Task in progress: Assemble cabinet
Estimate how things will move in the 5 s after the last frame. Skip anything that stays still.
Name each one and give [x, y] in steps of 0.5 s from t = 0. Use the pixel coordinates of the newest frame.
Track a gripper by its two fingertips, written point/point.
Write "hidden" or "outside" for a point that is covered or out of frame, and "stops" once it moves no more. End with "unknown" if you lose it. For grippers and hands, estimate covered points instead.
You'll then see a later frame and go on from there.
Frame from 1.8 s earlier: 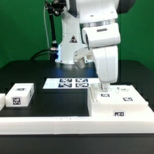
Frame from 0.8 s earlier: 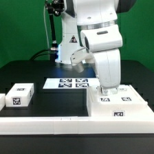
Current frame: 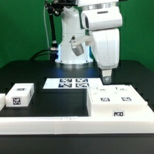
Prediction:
gripper: [106, 82]/[102, 75] [106, 83]/[102, 75] [103, 79]/[102, 72] [102, 78]/[103, 72] [96, 78]/[109, 72] [95, 76]/[117, 71] [97, 75]/[120, 71] [98, 78]/[121, 75] [96, 79]/[119, 75] [98, 87]/[120, 83] [95, 90]/[118, 86]

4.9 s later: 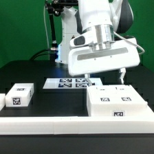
white cabinet door: [103, 94] [103, 94] [103, 94] [103, 94] [102, 94] [101, 94] [103, 91] [105, 85] [106, 82] [106, 85] [104, 85]
white cabinet body: [116, 101] [116, 101] [116, 101] [116, 101] [115, 101] [114, 101] [115, 97] [116, 90] [116, 85] [116, 86] [114, 85]
gripper: [97, 90]/[120, 86] [96, 90]/[118, 87] [95, 93]/[118, 90] [93, 99]/[116, 96] [96, 98]/[111, 97] [100, 98]/[107, 97] [101, 93]/[109, 92] [105, 76]/[113, 75] [109, 63]/[118, 62] [109, 62]/[118, 61] [108, 57]/[117, 56]

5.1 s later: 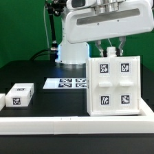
white cabinet door: [104, 85] [106, 89] [107, 93] [107, 96] stops
white cabinet body: [114, 85] [116, 89] [117, 91] [117, 92] stops
gripper: [107, 57]/[116, 56] [111, 60]/[121, 59] [112, 61]/[122, 60] [103, 62]/[132, 58] [99, 54]/[127, 50] [87, 59]/[113, 56] [56, 69]/[82, 66] [39, 74]/[63, 72] [21, 75]/[44, 73] [9, 83]/[31, 81] [8, 88]/[31, 86]

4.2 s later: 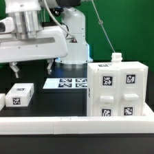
white cabinet top block: [20, 95] [20, 95] [20, 95] [21, 95] [21, 95] [29, 85] [47, 66] [61, 56] [74, 47] [98, 39] [111, 42]
gripper: [20, 77]/[43, 75] [8, 85]/[31, 83] [9, 90]/[31, 88] [9, 94]/[31, 93] [11, 94]/[30, 93] [19, 82]/[39, 81] [35, 68]/[55, 66] [48, 56]/[70, 54] [66, 45]/[90, 43] [82, 38]/[107, 37] [99, 42]/[124, 41]

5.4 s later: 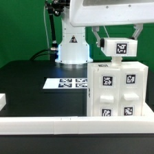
white cabinet top block: [119, 47] [119, 51] [118, 53] [118, 53] [118, 53] [118, 53] [118, 53] [117, 53] [117, 53] [119, 53] [120, 53]
gripper: [104, 46]/[129, 45] [103, 52]/[128, 51] [103, 52]/[128, 51] [101, 53]/[130, 51] [101, 52]/[131, 50] [103, 52]/[130, 51] [103, 52]/[129, 51] [103, 53]/[130, 52] [107, 52]/[130, 53] [112, 52]/[123, 53] [114, 52]/[120, 55]

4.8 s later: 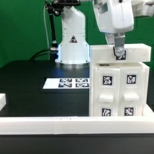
white cabinet door: [106, 96] [106, 96] [106, 96] [106, 96] [106, 96] [106, 96] [106, 96] [106, 96] [106, 96] [105, 96] [101, 94]
white cabinet body: [118, 92] [118, 92] [118, 92] [118, 92] [118, 92] [118, 92] [118, 92] [118, 92] [118, 92] [117, 92] [115, 91]
white cabinet top block: [121, 53] [120, 53] [120, 53] [120, 53] [120, 53] [120, 53] [120, 53] [120, 53] [120, 53] [119, 53] [117, 53]
gripper: [113, 52]/[119, 54] [114, 51]/[121, 54] [113, 39]/[129, 40] [111, 41]/[138, 39] [112, 44]/[143, 39] [115, 42]/[139, 38] [118, 44]/[135, 40] [125, 46]/[125, 43] [124, 53]/[124, 48] [122, 53]/[124, 49] [111, 53]/[127, 50]

